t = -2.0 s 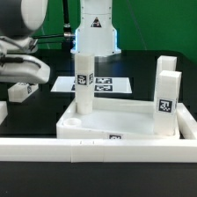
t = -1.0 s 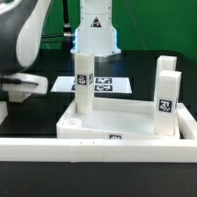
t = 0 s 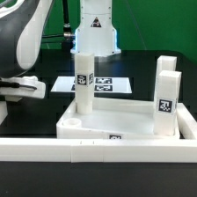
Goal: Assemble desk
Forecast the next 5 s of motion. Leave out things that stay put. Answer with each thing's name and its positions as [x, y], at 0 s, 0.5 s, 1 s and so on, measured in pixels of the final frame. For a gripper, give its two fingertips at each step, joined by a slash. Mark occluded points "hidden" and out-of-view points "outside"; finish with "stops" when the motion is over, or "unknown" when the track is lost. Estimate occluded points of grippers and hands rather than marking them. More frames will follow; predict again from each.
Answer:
white desk leg: [22, 89] [25, 74] [27, 65] [27, 65] [27, 70] [33, 72] [51, 75] [68, 75] [67, 78] [66, 81] [66, 83]
gripper: [9, 90]/[20, 91] [16, 67]/[28, 68] [15, 67]/[27, 68] [12, 65]/[25, 66] [18, 59]/[33, 60] [21, 59]/[37, 60] [37, 56]/[52, 58] [60, 54]/[76, 55] [57, 60]/[74, 61] [55, 59]/[73, 61] [59, 62]/[76, 64]

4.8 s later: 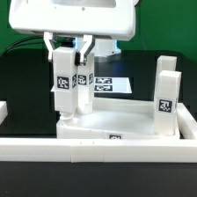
white desk leg: [65, 83] [67, 84] [69, 86] [70, 86] [72, 86] [70, 89] [71, 92] [72, 94] stops
gripper: [58, 62]/[75, 63] [61, 64]/[78, 65] [62, 65]/[79, 67] [63, 64]/[79, 65] [64, 65]/[81, 66] [61, 68]/[78, 69] [64, 74]/[80, 76] [61, 74]/[86, 77] [50, 60]/[89, 63] [48, 60]/[87, 62] [47, 64]/[84, 66]

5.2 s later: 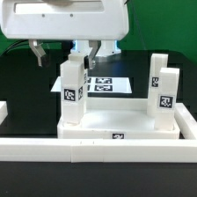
gripper: [48, 65]/[85, 67] [53, 70]/[84, 71] [58, 71]/[75, 72] [60, 71]/[74, 73] [68, 70]/[73, 75] [60, 68]/[74, 77] [53, 68]/[81, 77] [49, 72]/[88, 76] [56, 73]/[96, 72] [62, 74]/[87, 71] [64, 73]/[82, 72]

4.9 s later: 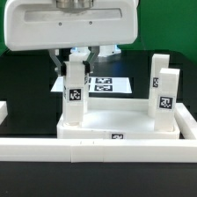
white desk leg: [74, 94] [74, 93] [75, 93] [76, 95] [78, 96] stops
white desk top with attached legs: [118, 119] [119, 119] [121, 119] [122, 119] [123, 119] stops
gripper: [65, 73]/[83, 72] [65, 72]/[81, 74] [67, 71]/[79, 75] [71, 72]/[72, 77] [75, 73]/[69, 79] [70, 72]/[76, 84] [63, 74]/[86, 83] [67, 78]/[102, 82] [57, 81]/[96, 82] [67, 81]/[84, 82] [67, 80]/[82, 83]

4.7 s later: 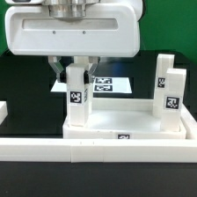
white desk leg: [78, 96] [79, 97] [81, 98] [79, 99] [76, 101] stops
white desk top with attached legs: [123, 119] [124, 119] [125, 119] [125, 121] [124, 123] stops
gripper: [67, 81]/[84, 82] [67, 80]/[78, 83] [71, 80]/[75, 85] [73, 81]/[69, 86] [75, 82]/[63, 86] [80, 81]/[64, 90] [74, 81]/[69, 91] [67, 83]/[86, 90] [62, 85]/[94, 88] [55, 87]/[96, 86] [53, 88]/[94, 86]

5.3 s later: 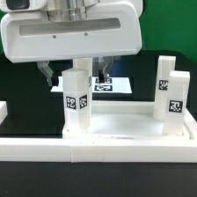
white desk leg: [76, 101] [76, 101] [76, 101] [75, 102] [74, 103] [71, 104] [67, 104] [63, 104] stops
white desk top with attached legs: [124, 123] [124, 123] [124, 123] [122, 124] [121, 124] [118, 124] [115, 124] [111, 124] [110, 124] stops
gripper: [58, 84]/[98, 82] [58, 85]/[98, 81] [53, 88]/[90, 78] [51, 87]/[83, 76] [58, 83]/[73, 79] [58, 81]/[76, 79] [64, 79]/[80, 82] [67, 79]/[78, 84] [70, 80]/[73, 86] [65, 78]/[77, 89] [55, 80]/[82, 87]

